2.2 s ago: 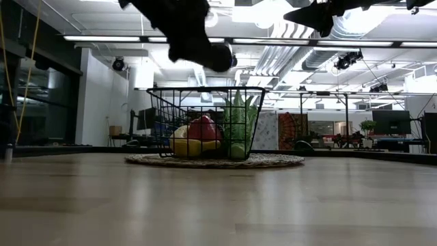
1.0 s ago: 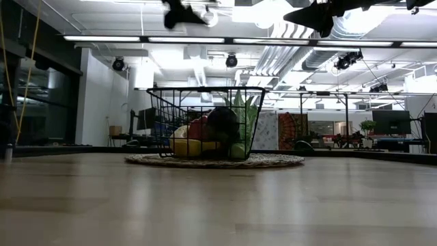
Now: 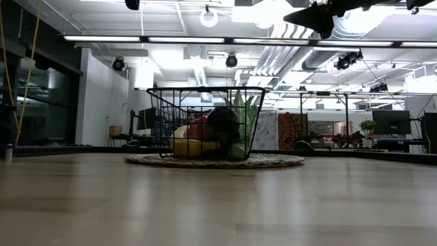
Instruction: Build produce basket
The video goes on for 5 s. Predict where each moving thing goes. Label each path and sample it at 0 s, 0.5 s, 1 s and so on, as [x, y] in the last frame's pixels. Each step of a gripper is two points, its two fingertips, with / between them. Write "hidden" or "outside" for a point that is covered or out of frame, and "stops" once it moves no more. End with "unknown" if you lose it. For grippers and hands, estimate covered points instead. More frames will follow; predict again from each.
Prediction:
robot's left gripper: outside outside outside outside [113, 3]/[113, 3] [108, 25]/[108, 25] [111, 55]/[111, 55] [110, 59]/[110, 59] stops
robot's right gripper: outside/[282, 17] outside/[282, 17] outside/[282, 17] outside/[282, 17] outside/[282, 17] outside/[282, 17] outside/[282, 18] outside/[283, 19] outside/[286, 18] outside outside/[317, 15]

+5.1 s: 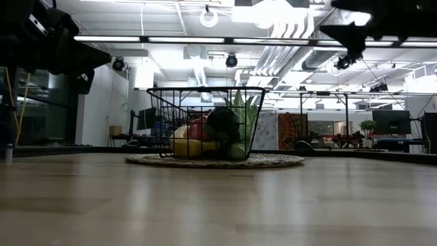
robot's right gripper: [330, 2]/[319, 24] [346, 29]/[335, 48] [350, 51]/[337, 63] [355, 50]/[339, 62] [361, 48]/[341, 62] [351, 52]/[337, 65] [351, 52]/[337, 65] [353, 49]/[338, 67] [347, 55]/[342, 62] [345, 58]/[345, 59] [345, 60]/[344, 61]

